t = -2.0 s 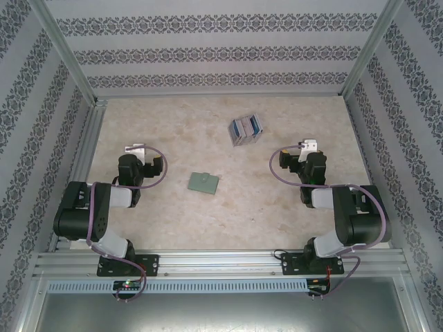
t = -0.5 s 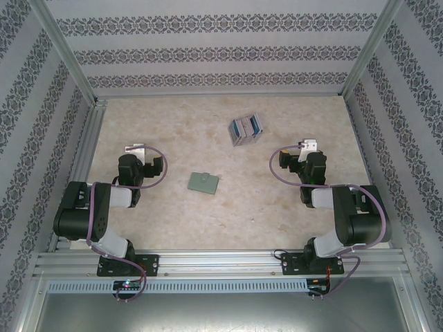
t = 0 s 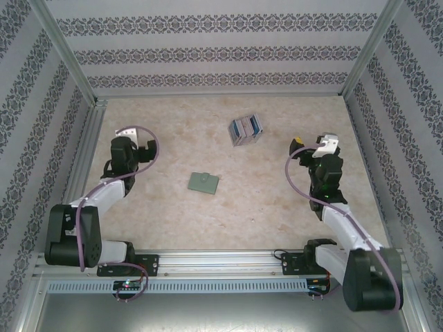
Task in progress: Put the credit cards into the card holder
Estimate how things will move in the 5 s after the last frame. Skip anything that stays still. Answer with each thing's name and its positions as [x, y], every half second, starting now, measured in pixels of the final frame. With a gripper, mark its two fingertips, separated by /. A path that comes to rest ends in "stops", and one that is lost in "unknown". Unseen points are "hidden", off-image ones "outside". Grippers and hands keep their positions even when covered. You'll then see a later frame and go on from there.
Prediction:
green card holder wallet: [204, 183] [204, 183] [204, 183] [204, 183] [204, 183] [204, 183] [203, 183] [203, 183] [212, 171] [221, 159] [230, 147]
robot's left gripper: [128, 143]/[152, 141] [141, 146]/[162, 141] [145, 159]/[165, 151] [146, 164]/[164, 154] [147, 163]/[165, 154] [147, 163]/[165, 154] [147, 164]/[165, 154] [147, 164]/[165, 155] [148, 165]/[166, 155] [168, 158]/[183, 150] [215, 136]/[227, 132]
robot's right gripper: [298, 138]/[324, 142] [261, 151]/[278, 153] [209, 171]/[219, 168] [198, 172]/[206, 169] [201, 178]/[208, 175] [203, 181]/[210, 178] [202, 182]/[211, 177] [201, 182]/[209, 178] [204, 181]/[205, 180] [217, 162]/[217, 162] [233, 145]/[233, 145]

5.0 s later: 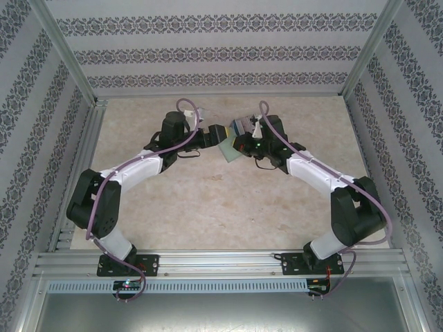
green card holder wallet: [230, 147] [240, 136] [241, 133] [242, 134] [240, 135] [230, 138] [226, 142] [228, 144] [231, 144] stops
robot's left gripper: [215, 136]/[228, 133] [222, 138]/[233, 133] [230, 137]/[239, 134] [237, 136]/[237, 135] [236, 137]/[236, 137] [223, 139]/[223, 139] [221, 144]/[221, 144] [222, 145]/[222, 145] [225, 146]/[226, 146] [227, 143]/[228, 143] [225, 142]/[228, 141]
robot's right gripper: [233, 145]/[233, 145] [245, 137]/[246, 138] [245, 133]/[245, 134] [246, 135]/[246, 136] [250, 136]/[250, 136] [258, 129]/[258, 131] [256, 135]/[264, 142] [249, 141]/[259, 146] [242, 148]/[252, 153] [242, 150]/[244, 151] [243, 148]/[243, 148]

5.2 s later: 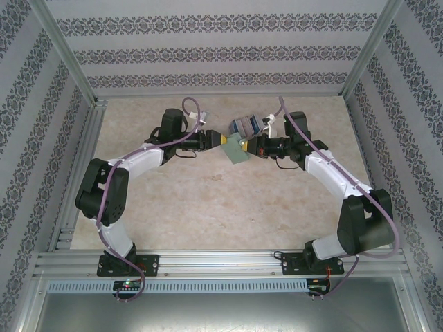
green card holder wallet: [235, 149] [259, 177] [260, 178] [259, 178] [259, 180] [258, 182] [255, 182] [245, 174] [238, 161] [236, 152] [233, 148]
robot's left gripper: [220, 143]/[226, 141] [217, 147]/[224, 144] [215, 155]/[222, 151] [214, 154]/[222, 151] [213, 155]/[220, 152] [213, 162]/[219, 158] [217, 168]/[223, 165] [226, 167]/[231, 162] [223, 165]/[227, 159] [227, 156]/[229, 152] [221, 156]/[223, 151]
robot's right gripper: [243, 148]/[243, 148] [244, 151]/[244, 151] [246, 173]/[259, 172] [249, 177]/[258, 174] [249, 160]/[250, 160] [245, 168]/[245, 168] [259, 175]/[260, 176] [246, 162]/[246, 162] [242, 143]/[242, 143] [240, 137]/[240, 137] [238, 130]/[238, 130]

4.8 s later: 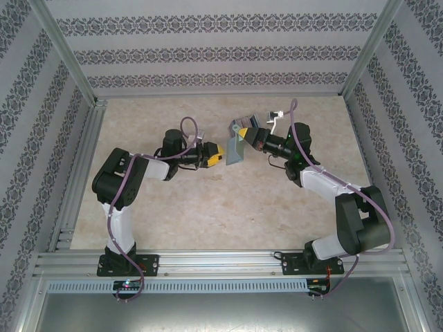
green card holder wallet: [235, 149] [229, 146] [233, 145] [226, 159] [219, 174] [201, 181] [209, 179] [217, 177] [219, 176] [220, 174] [217, 172]
robot's left gripper: [222, 157]/[224, 152] [222, 153]/[223, 148] [223, 150]/[223, 149] [221, 150]/[221, 150] [209, 159]/[209, 159] [200, 176]/[200, 176] [204, 168]/[204, 168] [203, 172]/[203, 172] [195, 181]/[196, 181] [196, 196]/[197, 195] [194, 145]/[197, 143]
robot's right gripper: [240, 132]/[240, 132] [234, 128]/[234, 129] [234, 128]/[234, 128] [239, 132]/[239, 132] [228, 169]/[229, 170] [239, 164]/[243, 167] [215, 169]/[220, 171] [220, 175]/[226, 177] [224, 176]/[230, 176] [221, 170]/[225, 169] [220, 168]/[224, 166]

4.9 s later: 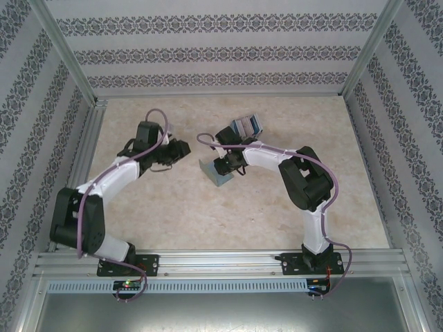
robot's left gripper: [188, 153]/[191, 151] [205, 157]/[206, 156] [209, 178]/[210, 177] [213, 186]/[213, 186] [213, 186]/[214, 186] [215, 181]/[216, 181] stops
robot's right gripper: [220, 169]/[224, 167] [220, 167]/[223, 165] [222, 162]/[225, 161] [220, 158]/[225, 157] [245, 148]/[253, 148] [263, 117]/[272, 121] [248, 116]/[257, 119] [256, 117]/[266, 119] [249, 124]/[259, 126] [247, 122]/[257, 124] [244, 120]/[254, 122]

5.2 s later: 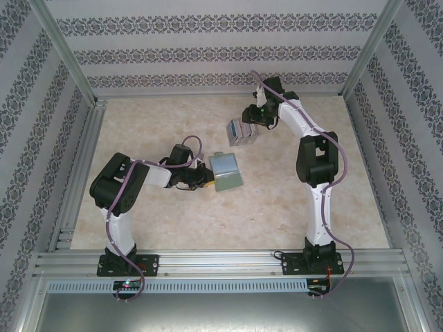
white credit card with black stripe: [251, 126] [251, 126] [251, 125] [252, 122] [253, 119] [254, 115] [248, 123] [241, 128] [237, 126] [232, 126] [228, 127]
robot's left gripper: [216, 181]/[216, 180] [216, 181]/[216, 180] [216, 181]/[216, 180] [216, 181]/[216, 180] [216, 181]/[216, 180] [216, 180]/[217, 180] [215, 179]/[220, 175] [211, 150]/[217, 145] [223, 135]/[226, 129] [226, 127]/[228, 123] [227, 125]/[227, 125]
robot's right gripper: [244, 121]/[253, 123] [247, 122]/[251, 123] [249, 121]/[252, 121] [252, 120]/[252, 120] [255, 118]/[255, 118] [259, 109]/[259, 109] [253, 122]/[254, 122] [248, 124]/[248, 124] [243, 121]/[243, 121] [237, 122]/[237, 122] [237, 120]/[240, 125]

